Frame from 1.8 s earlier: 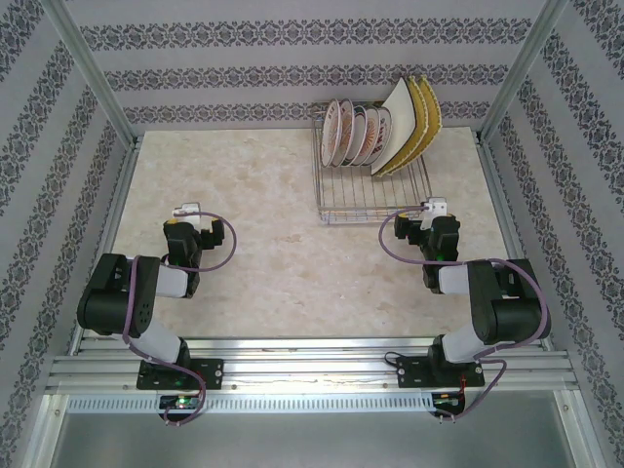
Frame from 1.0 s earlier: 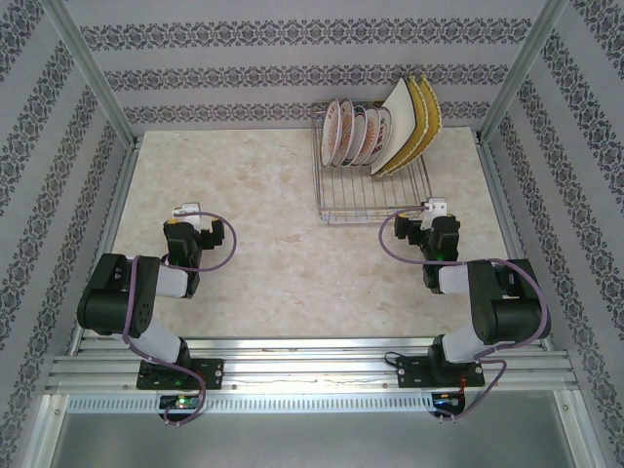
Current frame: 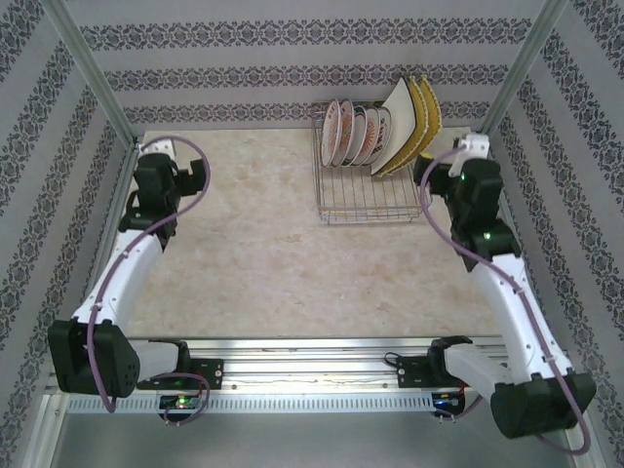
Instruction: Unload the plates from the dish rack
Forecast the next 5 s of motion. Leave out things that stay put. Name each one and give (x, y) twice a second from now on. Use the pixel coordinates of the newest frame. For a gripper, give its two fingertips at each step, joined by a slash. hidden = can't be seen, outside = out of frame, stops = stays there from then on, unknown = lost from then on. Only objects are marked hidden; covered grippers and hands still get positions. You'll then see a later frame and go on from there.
white plate with orange sunburst: (331, 133) (331, 133) (331, 133) (331, 133) (331, 133) (331, 133) (331, 133) (331, 133) (329, 128) (316, 103) (297, 132)
robot's left gripper: (156, 170)/(195, 164) (173, 172)/(210, 169) (182, 185)/(217, 182) (185, 189)/(220, 187) stops
robot's right gripper: (427, 157)/(469, 161) (365, 130)/(404, 126) (320, 118)/(354, 114) (318, 126)/(344, 125) (321, 128)/(343, 128) (327, 124)/(340, 125) (328, 126)/(335, 127) (336, 126)/(339, 126) (339, 124)/(341, 124) (338, 91)/(340, 91) (324, 122)/(325, 122)

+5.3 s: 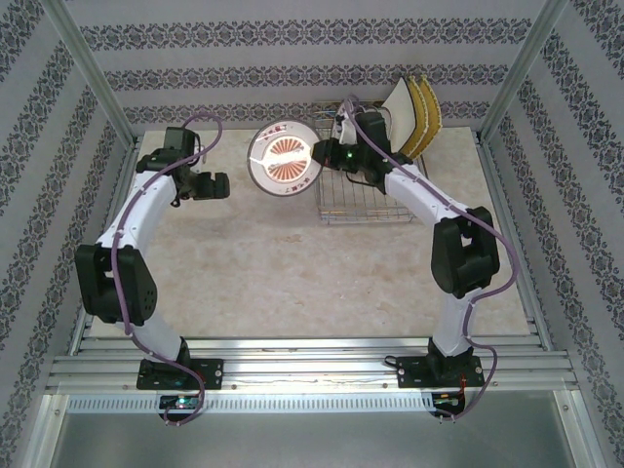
white plate with orange sunburst: (285, 158) (279, 157) (279, 155) (278, 158) (262, 166) (253, 171) (216, 164) (191, 171) (188, 177) stops
robot's left gripper: (187, 193)/(221, 191) (199, 186)/(232, 183) (213, 182)/(241, 176) (219, 171)/(244, 165) (232, 172)/(232, 172) (228, 174)/(229, 174) (189, 170)/(189, 169) (169, 184)/(170, 183) (165, 187)/(166, 186) (166, 189)/(167, 188) (165, 194)/(168, 190)
robot's right gripper: (311, 151)/(312, 152) (306, 153)/(307, 154) (308, 148)/(309, 148) (304, 156)/(304, 156) (286, 167)/(286, 168) (278, 156)/(295, 165) (312, 153)/(344, 153) (334, 153)/(368, 149) stops

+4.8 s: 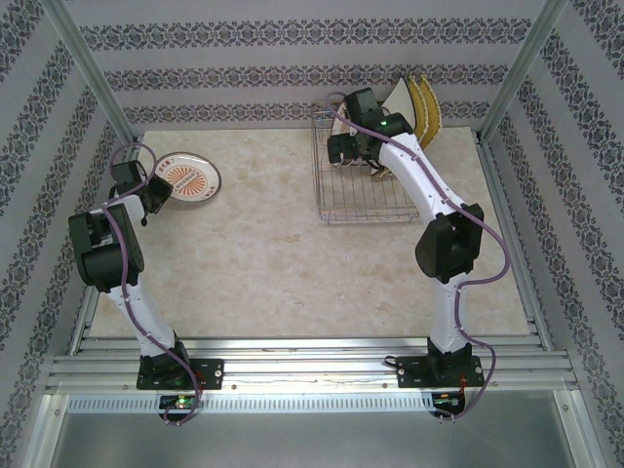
white plate with orange sunburst: (341, 133) (341, 133) (341, 133) (341, 133) (341, 133) (341, 133) (341, 133) (341, 133) (343, 129) (336, 112) (325, 131)
robot's left gripper: (166, 189)/(167, 188) (164, 203)/(169, 196) (158, 210)/(167, 203) (165, 187)/(198, 179) (191, 177)/(225, 174) (193, 178)/(226, 177) (193, 178)/(227, 177) (192, 178)/(226, 178) (192, 179)/(226, 179) (195, 179)/(229, 180) (198, 179)/(232, 180)
robot's right gripper: (338, 153)/(372, 149) (338, 153)/(371, 149) (336, 150)/(370, 147) (336, 142)/(370, 139) (331, 133)/(359, 131) (335, 132)/(355, 132) (342, 129)/(351, 129) (351, 128)/(352, 128) (353, 124)/(355, 125) (355, 100)/(357, 100) (348, 127)/(349, 127)

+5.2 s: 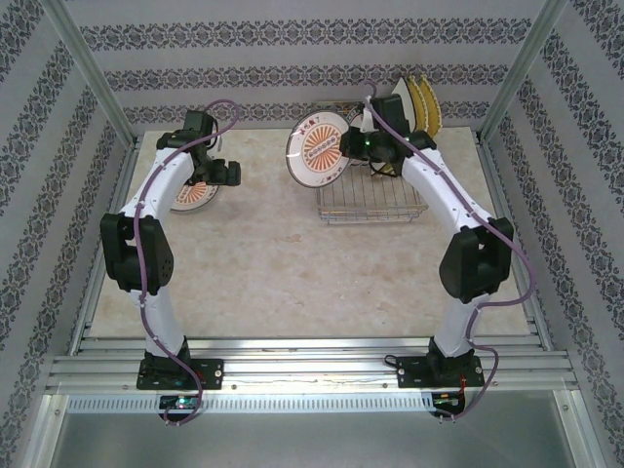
white plate with orange sunburst: (320, 148) (313, 161) (301, 161) (288, 161) (286, 160) (283, 159) (281, 159) (277, 157) (253, 148) (220, 152) (191, 164)
robot's left gripper: (198, 180)/(232, 181) (199, 180)/(233, 181) (235, 165)/(261, 159) (254, 163)/(267, 156) (261, 159)/(262, 159) (261, 159)/(262, 159) (259, 161)/(260, 160) (254, 159)/(255, 158) (235, 151)/(236, 150) (197, 162)/(198, 161) (170, 175)/(171, 174)
robot's right gripper: (344, 144)/(345, 144) (337, 165)/(338, 166) (326, 159)/(326, 160) (311, 159)/(311, 159) (308, 157)/(309, 158) (308, 158)/(309, 159) (302, 150)/(317, 164) (314, 151)/(334, 164) (332, 152)/(360, 161) (351, 158)/(384, 162) (351, 157)/(385, 158)

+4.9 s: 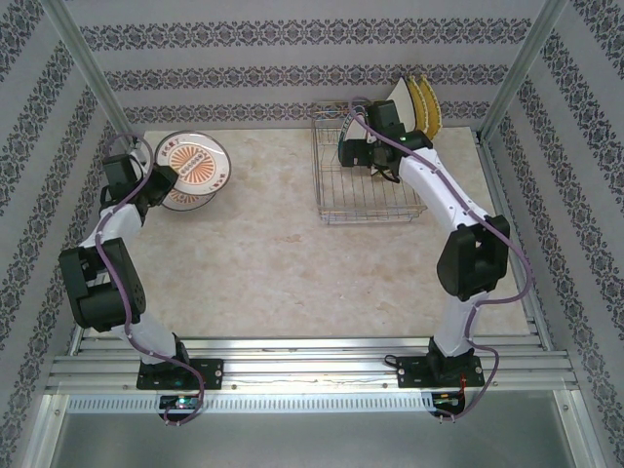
white plate with orange sunburst: (193, 163) (184, 171) (184, 182) (181, 183) (183, 185) (187, 186) stops
robot's left gripper: (174, 174)/(175, 173) (166, 182)/(167, 181) (167, 193)/(168, 192) (165, 193)/(166, 191) (157, 203)/(165, 194) (157, 205)/(173, 195) (167, 177)/(201, 173) (179, 185)/(213, 184) stops
robot's right gripper: (351, 156)/(385, 157) (350, 156)/(384, 156) (348, 154)/(382, 154) (346, 156)/(379, 156) (344, 154)/(377, 154) (344, 154)/(377, 154) (341, 139)/(372, 139) (343, 133)/(368, 133) (350, 135)/(362, 135) (359, 134)/(359, 134) (365, 127)/(365, 127)

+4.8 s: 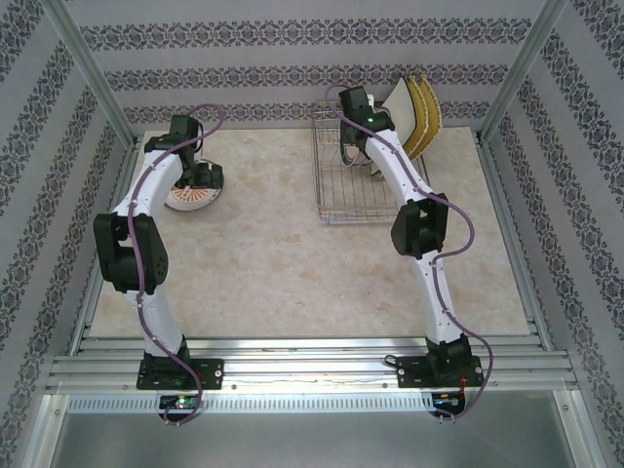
white plate with green rim: (354, 133) (358, 121) (349, 133) (340, 145) (327, 154) (310, 158) (296, 158) (284, 155) (257, 152) (205, 162) (192, 176)
robot's left gripper: (179, 185)/(214, 184) (180, 185)/(214, 184) (184, 184)/(218, 185) (185, 184)/(220, 185) (188, 184)/(222, 184) (219, 168)/(249, 163) (246, 162)/(263, 155) (261, 159)/(261, 159) (247, 159)/(247, 158) (185, 173)/(185, 172) (178, 187)/(179, 186)
robot's right gripper: (361, 133)/(361, 133) (369, 119)/(370, 119) (373, 117)/(373, 117) (370, 147)/(370, 147) (348, 158)/(348, 158) (337, 162)/(337, 163) (311, 163)/(311, 163) (301, 159)/(301, 159) (298, 145)/(317, 156) (347, 143)/(381, 146) (354, 144)/(388, 143)

